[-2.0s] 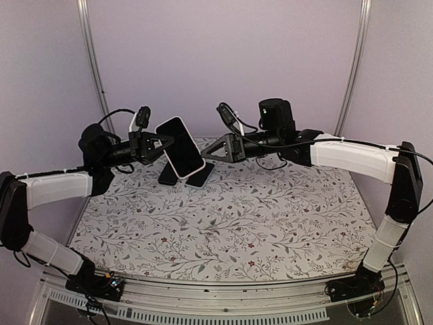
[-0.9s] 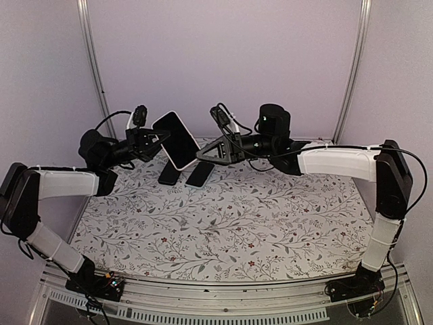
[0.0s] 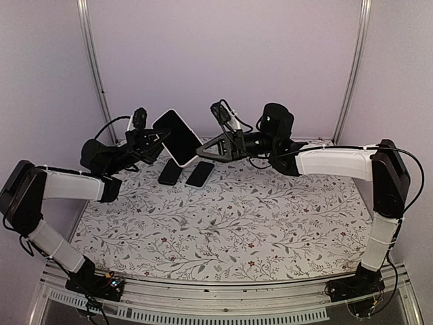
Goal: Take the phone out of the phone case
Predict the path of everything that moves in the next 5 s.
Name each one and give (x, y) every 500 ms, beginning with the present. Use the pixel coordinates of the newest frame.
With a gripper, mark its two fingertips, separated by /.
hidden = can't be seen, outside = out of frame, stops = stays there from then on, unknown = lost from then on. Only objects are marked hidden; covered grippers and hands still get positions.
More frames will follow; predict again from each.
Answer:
robot's right gripper: (197, 153)/(196, 153) (197, 153)/(196, 154) (197, 150)/(195, 152) (206, 146)/(204, 149) (203, 149)/(202, 152) (201, 148)/(200, 152) (202, 150)/(201, 153) (203, 150)/(202, 154) (203, 151)/(203, 155) (205, 150)/(205, 153) (209, 158)/(211, 162)

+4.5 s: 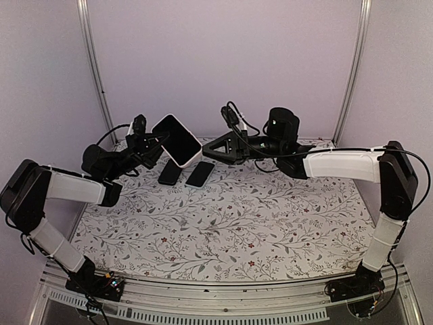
black phone in pale pink case: (177, 141) (176, 141) (174, 142) (174, 144) (175, 146) (175, 148) stops
robot's left gripper: (171, 136)/(169, 135) (169, 130)/(168, 129) (167, 137)/(166, 136) (168, 138)/(166, 137) (169, 141)/(168, 139) (172, 148)/(171, 147) (170, 147)/(169, 145) (169, 146)/(168, 144) stops
robot's right gripper: (205, 149)/(205, 153) (209, 158)/(211, 162) (207, 147)/(209, 151) (201, 147)/(205, 150) (200, 152)/(206, 154) (193, 146)/(201, 146) (198, 161)/(208, 159) stops

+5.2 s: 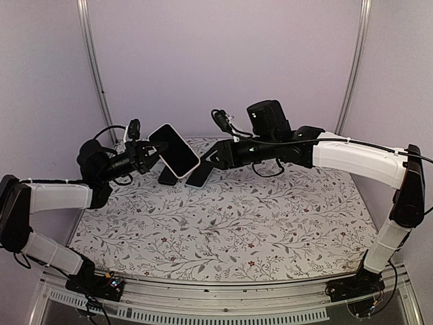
robot's right gripper: (201, 161)/(211, 160) (201, 163)/(210, 162) (201, 164)/(210, 163) (201, 166)/(211, 165) (204, 178)/(214, 177) (208, 168)/(219, 167) (205, 168)/(215, 167) (202, 166)/(212, 165) (201, 167)/(212, 167) (201, 168)/(212, 167) (202, 171)/(213, 170)

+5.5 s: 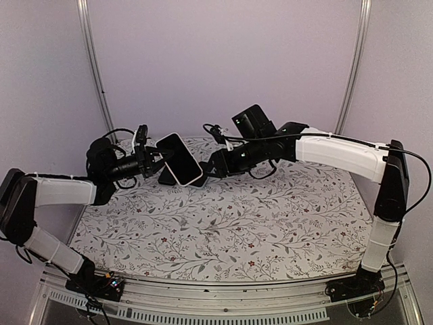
black phone in pale pink case: (179, 159) (183, 157) (188, 152) (185, 152) (182, 152) (181, 151) (180, 150) (179, 148) (178, 147) (180, 145) (181, 143)
robot's left gripper: (174, 155)/(174, 154) (176, 157)/(176, 156) (182, 146)/(181, 145) (178, 146)/(177, 145) (176, 147)/(176, 146) (175, 145)/(174, 144) (175, 144)/(174, 143) (173, 143)/(172, 142) (172, 142)/(171, 142) (174, 140)/(172, 139) (175, 139)/(174, 138)
robot's right gripper: (203, 175)/(215, 173) (205, 178)/(217, 177) (207, 193)/(219, 191) (223, 190)/(237, 190) (212, 162)/(221, 162) (206, 165)/(213, 164) (206, 167)/(214, 167) (205, 165)/(213, 167) (205, 165)/(212, 166) (207, 161)/(212, 162) (209, 159)/(212, 160)

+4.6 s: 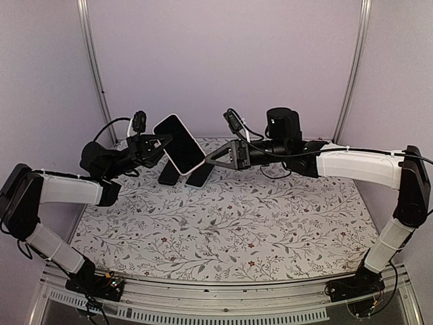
black phone in pale pink case: (180, 144) (181, 143) (181, 142) (182, 140) (184, 144) (186, 146) (188, 147) (189, 146) stops
robot's left gripper: (174, 139)/(173, 138) (175, 138)/(174, 137) (176, 138)/(175, 137) (174, 132)/(172, 131) (176, 135)/(175, 134) (181, 145)/(180, 143) (181, 142)/(180, 141) (184, 139)/(183, 138) (184, 138)/(183, 136) (187, 142)/(185, 141) (189, 145)/(187, 142)
robot's right gripper: (207, 160)/(212, 162) (209, 158)/(212, 160) (210, 157)/(214, 159) (208, 146)/(214, 149) (204, 149)/(210, 153) (211, 159)/(214, 161) (209, 160)/(208, 161) (203, 152)/(202, 152) (196, 153)/(194, 153) (195, 156)/(195, 157) (194, 156)/(195, 158)

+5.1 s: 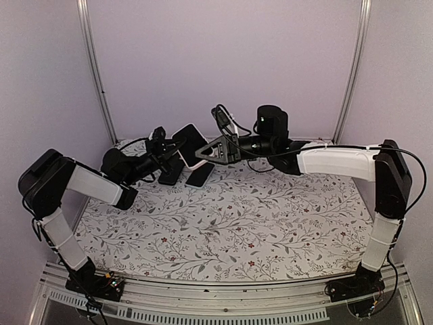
robot's right gripper: (194, 156)/(195, 157) (193, 162)/(194, 161) (214, 145)/(216, 149) (216, 155)/(216, 158) (215, 160)/(215, 162) (214, 162)/(215, 164) (214, 165)/(216, 168) stops

